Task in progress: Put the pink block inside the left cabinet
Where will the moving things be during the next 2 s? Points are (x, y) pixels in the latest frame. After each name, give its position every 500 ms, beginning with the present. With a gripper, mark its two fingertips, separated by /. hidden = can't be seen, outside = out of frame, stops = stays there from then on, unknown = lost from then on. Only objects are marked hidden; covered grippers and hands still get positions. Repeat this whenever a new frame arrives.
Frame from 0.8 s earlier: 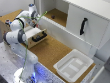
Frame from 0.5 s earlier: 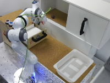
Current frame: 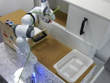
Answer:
pink block: (51, 21) (56, 21) (56, 21) (57, 20) (57, 20)
gripper: (51, 20)/(50, 19) (57, 19)/(55, 18) (57, 19)/(56, 18) (58, 19)/(55, 18) (56, 19)/(52, 17)

